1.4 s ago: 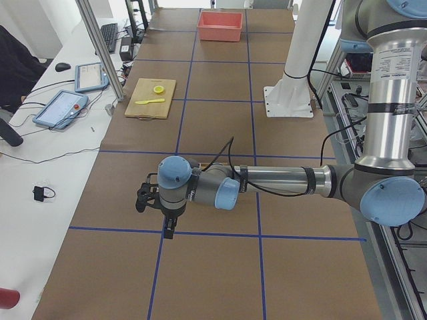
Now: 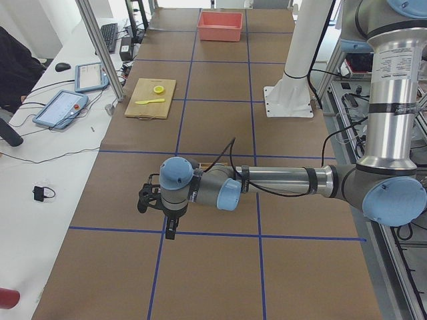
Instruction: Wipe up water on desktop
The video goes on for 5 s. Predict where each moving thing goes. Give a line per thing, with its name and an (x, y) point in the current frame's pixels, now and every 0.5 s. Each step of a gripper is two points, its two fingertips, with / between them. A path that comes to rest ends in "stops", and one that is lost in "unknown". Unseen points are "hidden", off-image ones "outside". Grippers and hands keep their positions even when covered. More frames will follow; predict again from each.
robot's left gripper: (172, 233)/(177, 209) (169, 231)/(175, 207) (167, 226)/(171, 202) (169, 224)/(173, 200) (173, 203)/(174, 180) (183, 182)/(182, 161) (186, 175)/(185, 156) (186, 175)/(185, 159) (186, 173)/(185, 163) (186, 167)/(185, 165) (186, 165)/(186, 164)

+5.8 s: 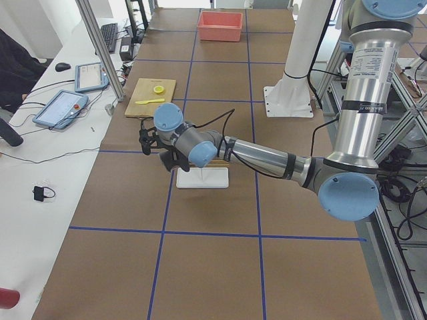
dark gray cloth: (174, 159) (173, 130) (174, 102) (186, 91) (198, 81) (208, 77) (212, 74) stops
robot's left gripper: (172, 148)/(172, 147) (165, 111)/(164, 111) (172, 93)/(172, 93) (183, 79)/(182, 79) (196, 75)/(196, 75) (206, 71)/(205, 71) (211, 67)/(211, 67) (212, 68)/(211, 68) (212, 68)/(211, 68) (212, 72)/(206, 68) (203, 78)/(190, 69)
robot's right gripper: (213, 3)/outside (208, 5)/(207, 0) (199, 13)/(195, 9) (196, 29)/(190, 26) (210, 56)/(201, 53) (219, 65)/(209, 61) (221, 67)/(211, 64) (219, 68)/(212, 66) (215, 67)/(215, 67) (215, 67)/(215, 67) (213, 63)/(213, 63)

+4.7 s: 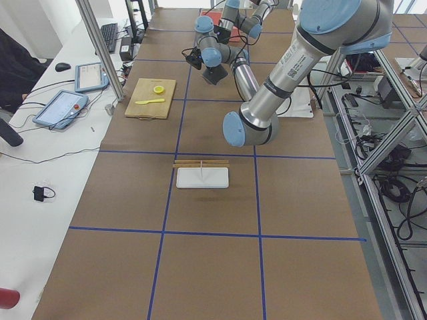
robot's left gripper: (209, 75)/(200, 68) (198, 80)/(185, 70) (189, 90)/(178, 77) (185, 104)/(176, 90) (181, 114)/(173, 100) (180, 118)/(173, 104) (178, 119)/(173, 105) (178, 118)/(173, 104) (178, 118)/(173, 104) (178, 118)/(173, 104) (178, 121)/(173, 107)
robot's right gripper: (215, 66)/(215, 66) (210, 59)/(210, 59) (206, 49)/(206, 49) (207, 46)/(207, 46) (212, 60)/(212, 60) (224, 69)/(223, 69) (241, 74)/(241, 74) (228, 69)/(228, 69) (212, 59)/(211, 59) (202, 52)/(202, 52) (209, 58)/(208, 58)

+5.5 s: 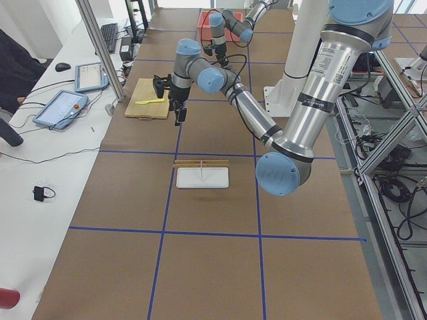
dark gray cloth: (225, 69) (223, 69) (217, 66) (203, 57) (193, 41) (191, 17) (205, 17) (220, 17) (222, 24) stops
robot's left gripper: (177, 125)/(172, 111) (176, 126)/(171, 112) (176, 124)/(170, 110) (175, 123)/(170, 109) (175, 124)/(170, 110) (176, 124)/(170, 110) (176, 124)/(171, 111) (176, 125)/(171, 111) (176, 125)/(171, 111) (175, 128)/(171, 114) (176, 162)/(177, 146)
robot's right gripper: (225, 71)/(225, 71) (232, 78)/(232, 78) (215, 70)/(215, 70) (203, 60)/(202, 60) (191, 40)/(191, 40) (193, 10)/(193, 10) (214, 7)/(214, 7) (225, 11)/(224, 11) (226, 12)/(225, 8) (219, 9)/(219, 3) (213, 6)/(213, 1)

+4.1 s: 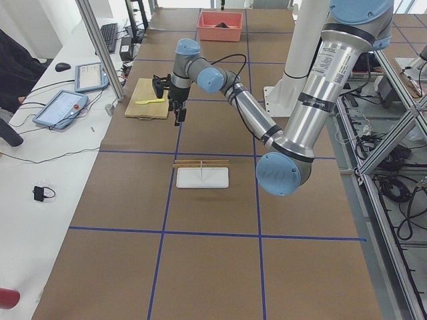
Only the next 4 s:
robot's left gripper: (177, 125)/(171, 112) (173, 133)/(171, 120) (179, 177)/(181, 160) (190, 213)/(190, 191) (191, 231)/(192, 206) (191, 239)/(192, 215) stops
robot's right gripper: (224, 11)/(224, 6) (218, 8)/(217, 3) (212, 5)/(212, 0) (209, 5)/(210, 0) (209, 6)/(210, 1) (212, 6)/(213, 2) stops

